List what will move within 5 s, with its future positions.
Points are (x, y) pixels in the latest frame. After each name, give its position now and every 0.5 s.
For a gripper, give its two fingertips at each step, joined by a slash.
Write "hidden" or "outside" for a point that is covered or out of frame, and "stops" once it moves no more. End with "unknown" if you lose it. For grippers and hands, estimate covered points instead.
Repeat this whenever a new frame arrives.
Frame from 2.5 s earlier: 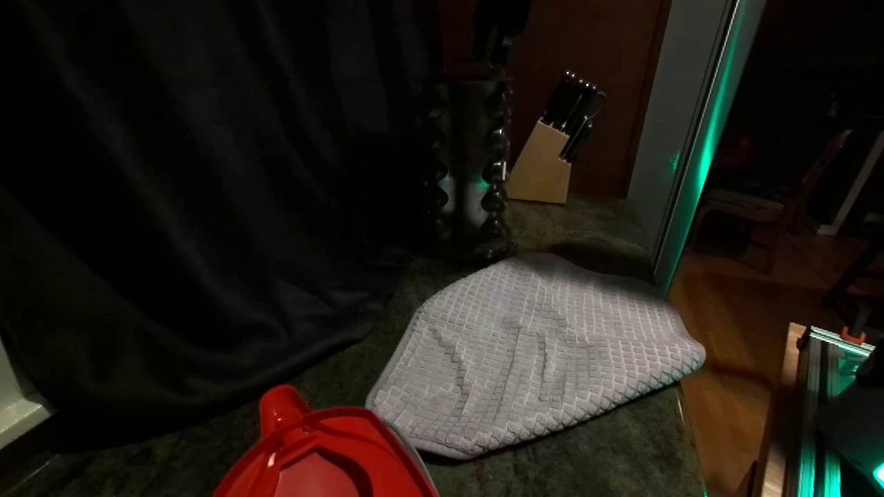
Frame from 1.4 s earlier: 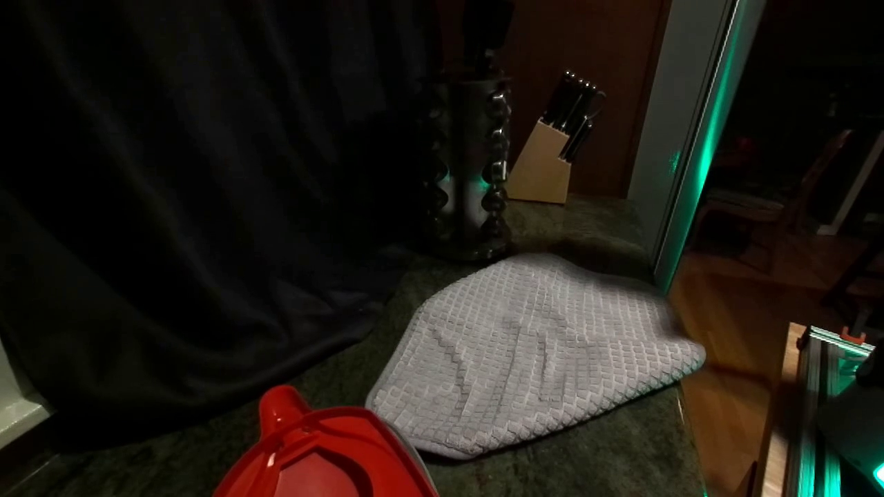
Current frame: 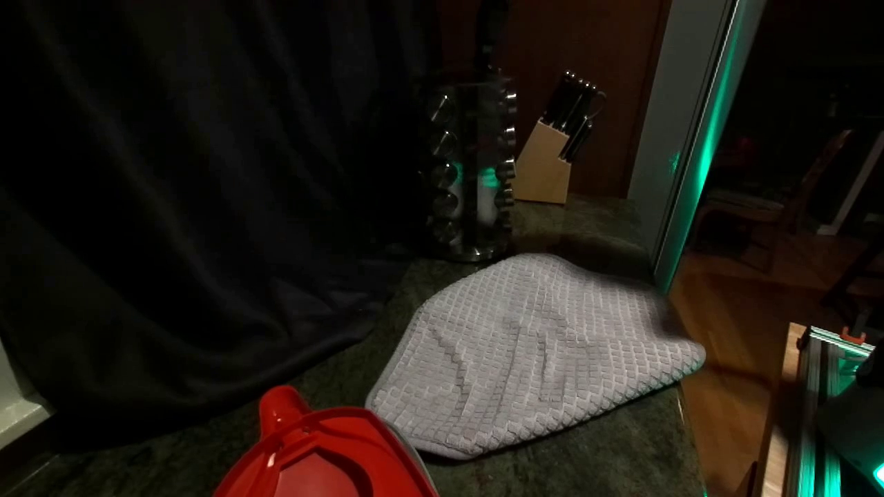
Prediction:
black robot gripper: (479, 73)/(485, 76) (477, 73)/(483, 75) (475, 73)/(481, 75) (472, 71)/(477, 72) (467, 67)/(478, 68) (460, 58)/(486, 61) (465, 26)/(514, 33) (462, 25)/(514, 34) (475, 23)/(526, 35) (505, 31)/(556, 44) (498, 56)/(548, 66)

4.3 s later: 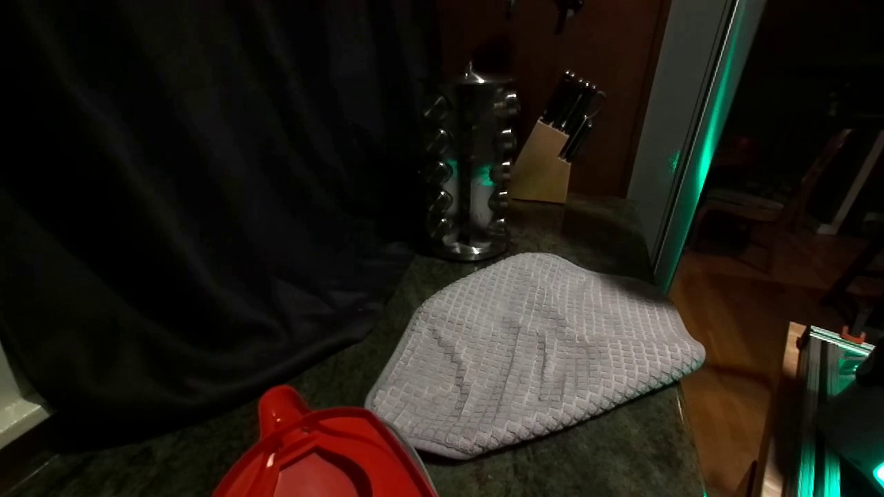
black robot gripper: (507, 21)/(558, 34) (502, 52)/(552, 62) (491, 61)/(539, 72) (479, 68)/(527, 80) (474, 81)/(520, 95) (481, 89)/(526, 103) (485, 91)/(529, 104) (489, 90)/(530, 100) (492, 90)/(525, 98) (494, 91)/(520, 97) (495, 91)/(516, 97)

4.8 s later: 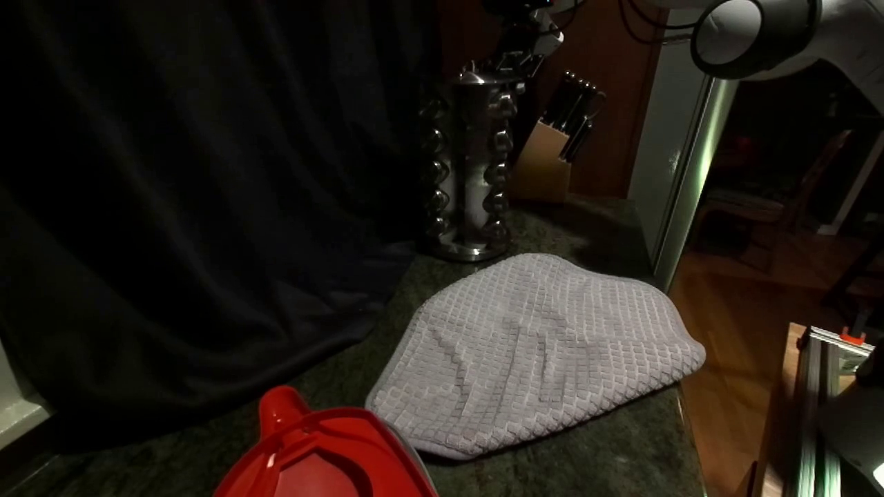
chrome spice rack: (468, 168) (468, 168) (468, 168) (469, 168) (470, 168) (468, 166) (466, 163) (465, 160) (463, 157) stops

